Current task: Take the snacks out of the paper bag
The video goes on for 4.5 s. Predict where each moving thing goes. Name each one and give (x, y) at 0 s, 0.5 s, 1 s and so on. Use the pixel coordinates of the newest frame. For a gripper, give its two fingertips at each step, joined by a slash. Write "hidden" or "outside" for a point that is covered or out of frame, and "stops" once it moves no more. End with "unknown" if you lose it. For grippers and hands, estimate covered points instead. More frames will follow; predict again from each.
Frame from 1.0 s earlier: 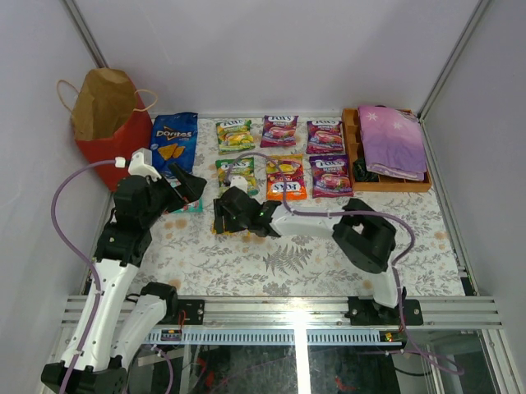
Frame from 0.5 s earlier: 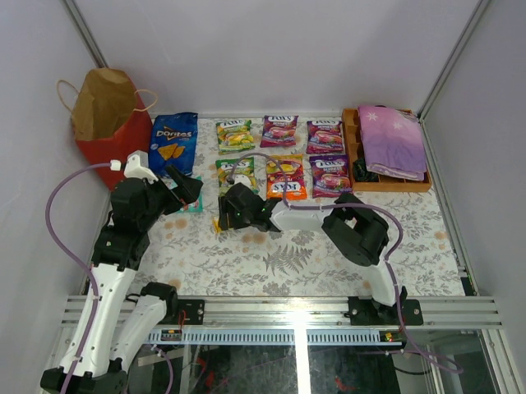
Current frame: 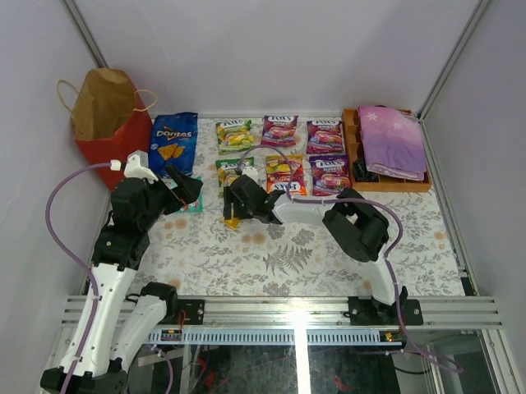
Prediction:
small yellow snack bar: (238, 215) (242, 215) (242, 215) (241, 216) (242, 218) (245, 222) (247, 222) (238, 223) stops
robot's left gripper: (177, 192)/(201, 182) (177, 192)/(201, 182) (177, 192)/(201, 182) (177, 191)/(201, 182) (176, 192)/(201, 183) (174, 194)/(199, 185) (173, 193)/(199, 185) (172, 194)/(198, 186) (173, 195)/(199, 188) (165, 197)/(193, 193)
robot's right gripper: (224, 213)/(243, 211) (227, 215)/(249, 203) (238, 218)/(252, 199) (235, 224)/(247, 204) (232, 225)/(250, 211) (232, 221)/(258, 223) (236, 214)/(261, 220) (224, 217)/(246, 227) (228, 211)/(253, 221) (284, 213)/(311, 211)

